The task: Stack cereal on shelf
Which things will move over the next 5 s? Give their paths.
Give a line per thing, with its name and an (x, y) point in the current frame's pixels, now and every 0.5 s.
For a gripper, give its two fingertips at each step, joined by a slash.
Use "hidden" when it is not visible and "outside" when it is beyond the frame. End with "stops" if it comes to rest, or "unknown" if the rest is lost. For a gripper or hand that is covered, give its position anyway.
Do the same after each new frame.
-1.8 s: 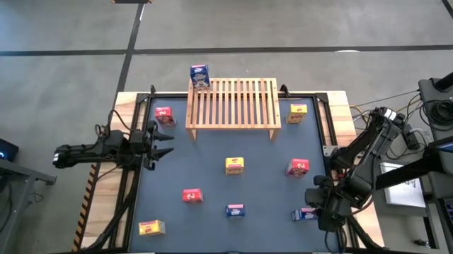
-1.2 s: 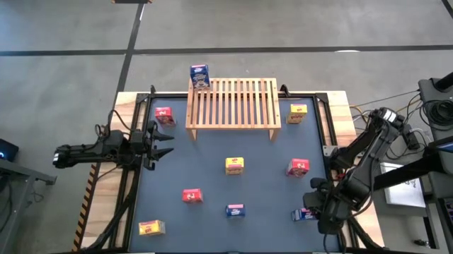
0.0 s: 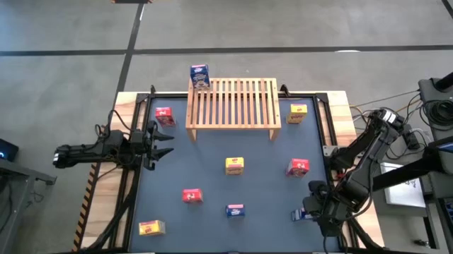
blue cereal box: (304, 214) (304, 214) (304, 214) (304, 214) (304, 213) (303, 213) (292, 211) (283, 205) (275, 198) (259, 186) (246, 172)
robot's right gripper: (315, 223)/(312, 211) (314, 226)/(310, 209) (313, 225)/(309, 207) (313, 224)/(309, 207) (311, 220)/(308, 209) (310, 219)/(308, 209) (302, 218)/(299, 209) (286, 205)/(284, 195) (283, 202)/(282, 193) (269, 189)/(268, 180) (254, 178)/(254, 169)

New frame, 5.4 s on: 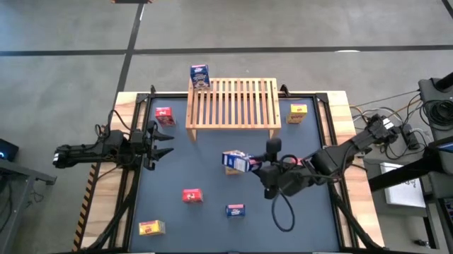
blue cereal box: (241, 162) (236, 156) (234, 140) (232, 135) (232, 132) (232, 132) (232, 132) (233, 132) (234, 130) (229, 121) (215, 105)
robot's left gripper: (174, 139)/(173, 148) (169, 134)/(168, 144) (170, 119)/(172, 129) (203, 117)/(204, 129) (224, 120)/(223, 138) (229, 124)/(227, 141) (231, 122)/(229, 139) (230, 127)/(229, 134) (230, 124)/(229, 133) (225, 119)/(224, 127) (210, 100)/(210, 107)
robot's right gripper: (250, 168)/(250, 159) (245, 161)/(245, 152) (243, 147)/(244, 138) (240, 138)/(241, 129) (240, 137)/(242, 128) (241, 137)/(242, 129) (240, 137)/(242, 129) (240, 137)/(242, 129) (241, 136)/(242, 126) (245, 135)/(248, 118) (259, 133)/(262, 117)

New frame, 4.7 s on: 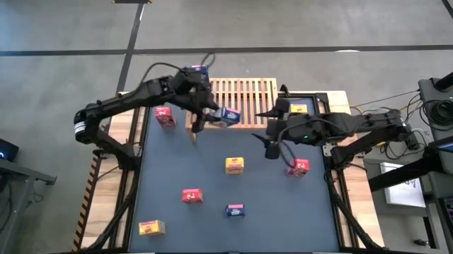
blue cereal box: (226, 117) (207, 97) (200, 95) stops
robot's left gripper: (220, 112)/(219, 120) (202, 95)/(203, 102) (196, 93)/(196, 99) (198, 90)/(198, 96) (197, 92)/(197, 98) (197, 94)/(196, 100) (197, 94)/(196, 100) (195, 94)/(194, 102) (185, 95)/(186, 104) (176, 110)/(176, 120) (184, 138)/(185, 150)
robot's right gripper: (252, 133)/(255, 116) (260, 132)/(264, 116) (262, 132)/(266, 117) (262, 132)/(266, 117) (262, 132)/(266, 117) (262, 132)/(266, 117) (262, 132)/(266, 116) (262, 131)/(266, 116) (262, 131)/(266, 116) (259, 145)/(262, 130) (253, 155)/(255, 140)

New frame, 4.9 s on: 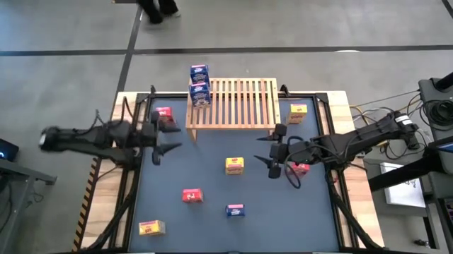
robot's left gripper: (182, 132)/(183, 144) (197, 166)/(197, 180) (216, 194)/(215, 207) (223, 202)/(222, 215) (223, 204)/(222, 217) (222, 204)/(222, 217) (223, 205)/(223, 219) (225, 202)/(225, 221) (230, 203)/(230, 221) (231, 203)/(231, 218) (231, 205)/(231, 215)
robot's right gripper: (254, 154)/(256, 140) (252, 165)/(253, 151) (257, 184)/(257, 169) (258, 203)/(257, 189) (250, 216)/(248, 201) (247, 219)/(246, 204) (247, 215)/(246, 200) (247, 213)/(246, 198) stops

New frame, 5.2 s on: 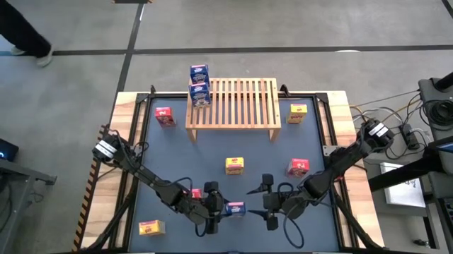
blue cereal box: (235, 209) (235, 204) (234, 196) (228, 176) (216, 154) (203, 134) (198, 120) (201, 114) (202, 112) stops
robot's left gripper: (231, 204)/(231, 214) (231, 201)/(231, 211) (228, 192)/(228, 202) (224, 171)/(224, 182) (208, 146)/(209, 157) (193, 123)/(194, 132) (192, 112)/(193, 121) (196, 105)/(197, 113) (197, 102)/(198, 110) stops
robot's right gripper: (248, 210)/(247, 195) (252, 206)/(250, 191) (256, 203)/(254, 188) (257, 199)/(256, 183) (257, 199)/(256, 183) (257, 198)/(256, 182) (255, 194)/(255, 179) stops

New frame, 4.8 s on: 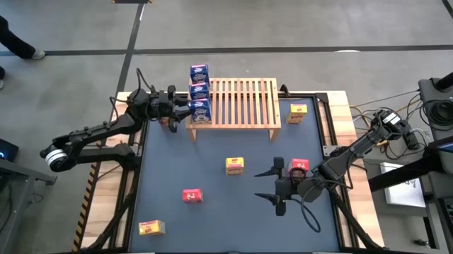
robot's left gripper: (195, 103)/(195, 110) (195, 102)/(195, 108) (195, 103)/(196, 111) (193, 104)/(194, 113) (181, 107)/(184, 116) (172, 116)/(172, 125) (164, 127)/(162, 138) (172, 140)/(168, 151) (181, 144)/(179, 156) (190, 148)/(188, 159) (183, 136)/(184, 147)
robot's right gripper: (255, 193)/(254, 177) (254, 192)/(254, 176) (254, 192)/(254, 176) (254, 192)/(254, 176) (254, 192)/(254, 176) (254, 191)/(253, 175) (252, 186)/(252, 171) (248, 179)/(250, 164) (245, 174)/(246, 159) (246, 169)/(246, 155) (246, 153)/(247, 139)

